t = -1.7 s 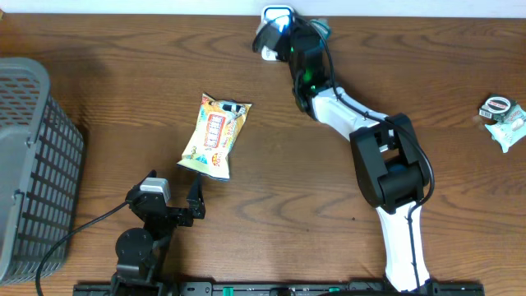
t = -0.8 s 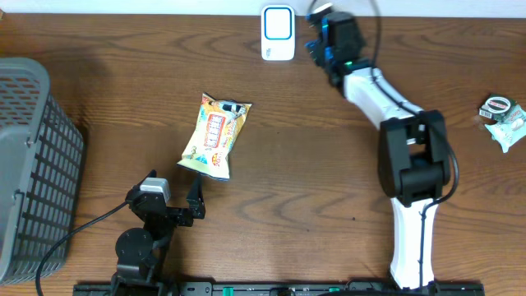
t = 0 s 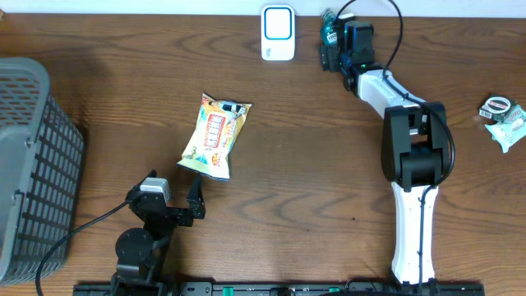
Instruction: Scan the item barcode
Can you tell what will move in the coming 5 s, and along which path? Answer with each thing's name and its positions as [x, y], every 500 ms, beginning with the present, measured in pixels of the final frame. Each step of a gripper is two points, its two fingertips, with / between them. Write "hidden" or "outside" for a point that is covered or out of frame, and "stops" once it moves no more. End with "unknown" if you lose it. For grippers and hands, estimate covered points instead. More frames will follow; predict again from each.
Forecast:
blue mouthwash bottle: [333, 40] [336, 54] [340, 63] [341, 64] [341, 66] [342, 71] [339, 85] [336, 101] [350, 102] [435, 109] [487, 111]
right gripper: [325, 56]/[349, 53] [327, 71]/[353, 68] [328, 77]/[355, 74] [330, 69]/[355, 67] [333, 69]/[354, 67] [333, 74]/[353, 70] [331, 89]/[351, 82] [330, 109]/[346, 93] [344, 111]/[360, 93] [419, 103]/[444, 103] [472, 103]/[496, 107]

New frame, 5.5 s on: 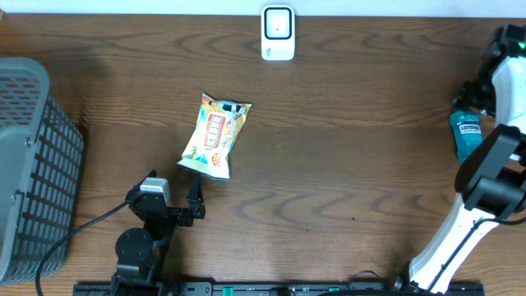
yellow snack bag: [215, 136] [215, 136] [220, 140] [250, 156] [276, 164] [280, 153] [282, 145] [283, 137] [304, 138] [323, 99] [302, 38]
right gripper: [456, 102]/[490, 113] [321, 75]/[354, 100] [217, 102]/[224, 121] [243, 134]/[258, 139] [275, 149]/[293, 150] [290, 137]/[305, 144] [292, 129]/[306, 138] [293, 121]/[308, 132] [320, 123]/[333, 136] [328, 89]/[342, 99] [309, 27]/[318, 40]

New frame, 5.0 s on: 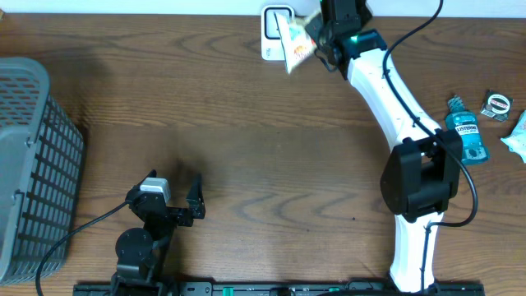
blue mouthwash bottle: [466, 132] [466, 132] [466, 132] [466, 132] [466, 132] [466, 132] [473, 136] [482, 143] [488, 147] stops
yellow snack bag: [302, 38] [295, 33] [287, 28] [279, 23] [304, 42] [387, 90] [433, 114] [451, 119] [461, 123] stops
small dark box with round white label: [496, 105] [496, 105] [496, 105] [496, 105] [496, 105] [496, 105] [498, 105] [504, 105] [507, 105] hidden [507, 105]
right gripper: [309, 27]/[318, 40] [300, 23]/[308, 36] [290, 19]/[298, 33] [281, 15]/[288, 29] [308, 28]/[317, 42] [378, 76]/[394, 77] [425, 98]/[443, 101] [439, 61]/[461, 70] [464, 59]/[485, 65] [496, 97]/[511, 94] outside

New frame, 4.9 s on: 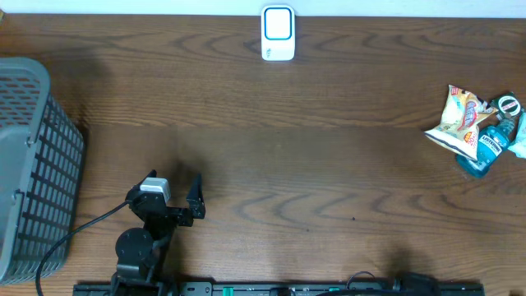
left gripper: [154, 170]/[199, 173] [154, 170]/[199, 173] [154, 170]/[199, 173] [154, 170]/[199, 173] [154, 170]/[199, 173] [154, 170]/[199, 173] [154, 170]/[199, 173] [154, 170]/[199, 173] [147, 171]/[193, 172] [140, 171]/[187, 171] [140, 171]/[187, 171]
right gripper: outside outside outside outside [412, 182]/[485, 171] [392, 164]/[451, 157] [379, 169]/[431, 162] stops

